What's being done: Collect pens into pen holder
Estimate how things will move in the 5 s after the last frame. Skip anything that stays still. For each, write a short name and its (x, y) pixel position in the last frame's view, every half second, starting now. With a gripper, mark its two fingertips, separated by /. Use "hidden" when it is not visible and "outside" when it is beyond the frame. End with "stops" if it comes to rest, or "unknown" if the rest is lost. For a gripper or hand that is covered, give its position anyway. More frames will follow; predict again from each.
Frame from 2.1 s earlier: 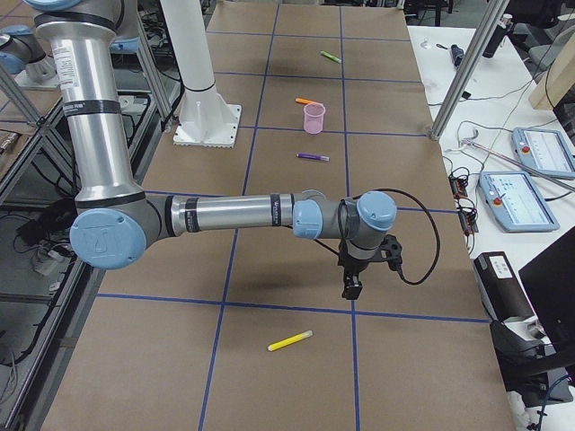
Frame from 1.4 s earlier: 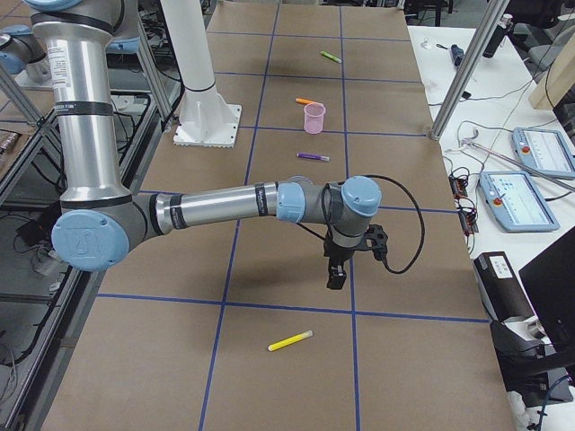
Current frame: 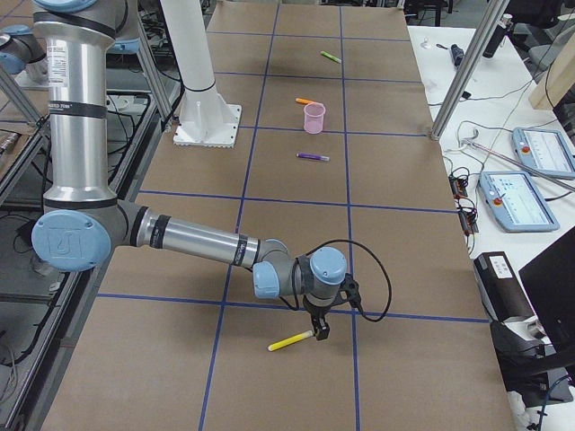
yellow pen: (290, 340) (290, 340) (290, 340) (290, 340) (290, 340) (290, 340) (291, 340) (291, 339) (292, 338) (312, 286) (339, 218)
robot's right gripper: (308, 305)/(316, 333) (298, 318)/(305, 346) (287, 324)/(293, 350) (291, 327)/(296, 349) (293, 329)/(297, 350) (292, 329)/(297, 350) (292, 330)/(296, 349) (292, 330)/(295, 348) (293, 337)/(294, 342) (319, 301)/(321, 306) (355, 224)/(356, 229)

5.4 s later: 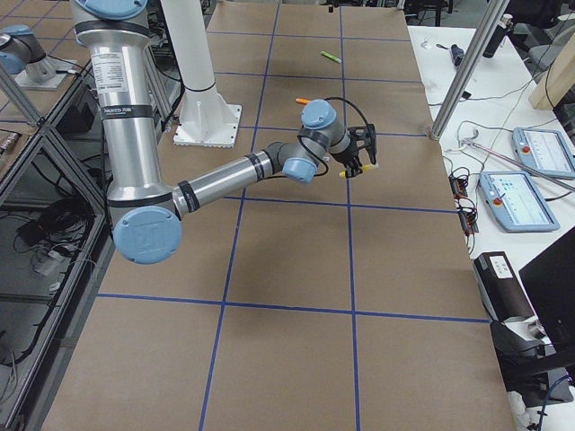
yellow pen: (358, 170) (354, 126) (339, 109) (322, 95) hidden hidden hidden hidden hidden hidden hidden
robot's left gripper: (336, 8)/(331, 12) (338, 25)/(331, 30) (335, 28)/(328, 34) (335, 29)/(328, 34) (336, 29)/(329, 34) (339, 34)/(331, 41) (336, 52)/(326, 59) (336, 57)/(328, 62) (334, 59)/(329, 62) (335, 60)/(333, 61) (337, 58)/(335, 59)
robot's right gripper: (360, 169)/(360, 173) (357, 124)/(357, 128) (334, 95)/(334, 99) (324, 94)/(324, 97) (322, 99)/(322, 104) (324, 91)/(323, 107) (329, 112)/(327, 130) (330, 116)/(328, 134) stops

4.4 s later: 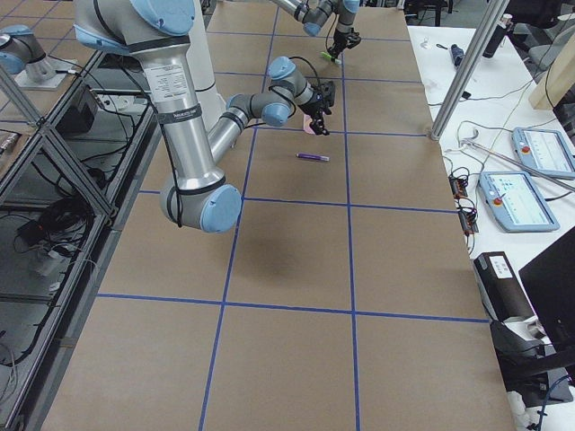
green pen: (331, 57) (331, 60) (331, 64) (330, 80) hidden hidden hidden hidden hidden hidden hidden
robot's left gripper: (334, 60)/(333, 61) (337, 58)/(335, 59) (336, 65)/(333, 67) (334, 80)/(332, 81) (327, 93)/(324, 95) (328, 100)/(324, 103) (333, 94)/(323, 104) (342, 80)/(332, 90) (342, 63)/(333, 73) (343, 61)/(333, 71) (344, 58)/(334, 69)
robot's right gripper: (330, 116)/(328, 134) (330, 117)/(328, 135) (331, 126)/(329, 144) (332, 133)/(330, 151) (332, 132)/(331, 150) (331, 133)/(330, 151) (324, 133)/(322, 151) (322, 139)/(319, 153) (323, 147)/(320, 160) (324, 147)/(322, 159) (320, 152)/(318, 161)

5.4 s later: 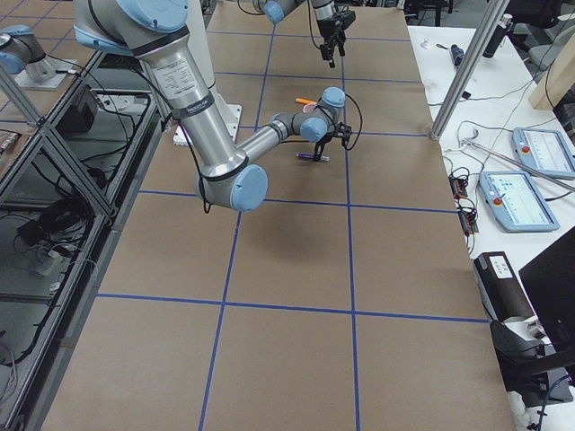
purple pen: (313, 156) (313, 156) (318, 147) (323, 135) (323, 120) (324, 105) (319, 109) (314, 115) hidden hidden hidden
robot's left gripper: (343, 56)/(334, 67) (343, 56)/(333, 66) (342, 55)/(333, 66) (338, 51)/(328, 61) (334, 45)/(324, 55) (335, 46)/(325, 56) (334, 47)/(325, 57) (331, 56)/(322, 66) (327, 76)/(319, 86) (318, 89)/(311, 98) (315, 94)/(308, 102)
robot's right gripper: (317, 153)/(315, 161) (314, 154)/(313, 160) (314, 153)/(314, 156) (328, 132)/(327, 135) (342, 105)/(341, 109) (330, 100)/(329, 103) (318, 105)/(317, 109) (324, 102)/(322, 119) (342, 134)/(341, 153) (347, 150)/(348, 171) (347, 151)/(348, 172)

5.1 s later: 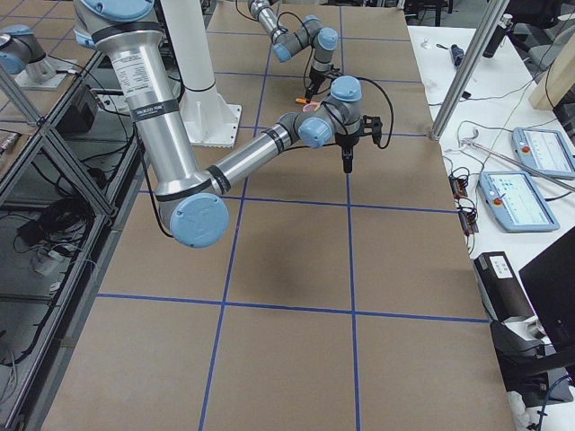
orange pen: (308, 102) (308, 102) (308, 102) (309, 102) (310, 101) (313, 99) (319, 97) (324, 95) (322, 100) (319, 106) (315, 113)
robot's left gripper: (315, 94)/(308, 103) (315, 97)/(309, 105) (315, 99)/(310, 106) (314, 100)/(310, 106) (312, 103)/(311, 105) (321, 96)/(319, 98) (332, 83)/(330, 84) (330, 93)/(328, 95) (329, 97)/(327, 99) (324, 100)/(321, 103) (326, 94)/(316, 104)

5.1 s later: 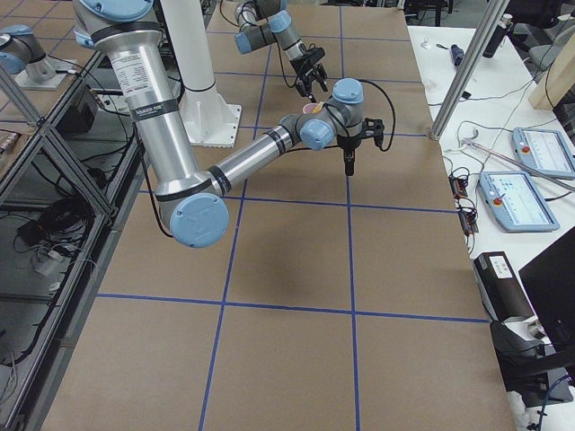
robot's left gripper: (326, 91)/(316, 102) (328, 59)/(319, 68) (327, 22)/(322, 29) (325, 8)/(323, 17) (326, 1)/(325, 9) outside/(324, 4) stops
robot's right gripper: (349, 154)/(350, 175) (353, 172)/(354, 193) (354, 198)/(356, 223) (343, 233)/(339, 260) (344, 254)/(345, 284) (352, 252)/(353, 281) (352, 249)/(352, 279) (345, 257)/(346, 286) (341, 261)/(343, 290) stops

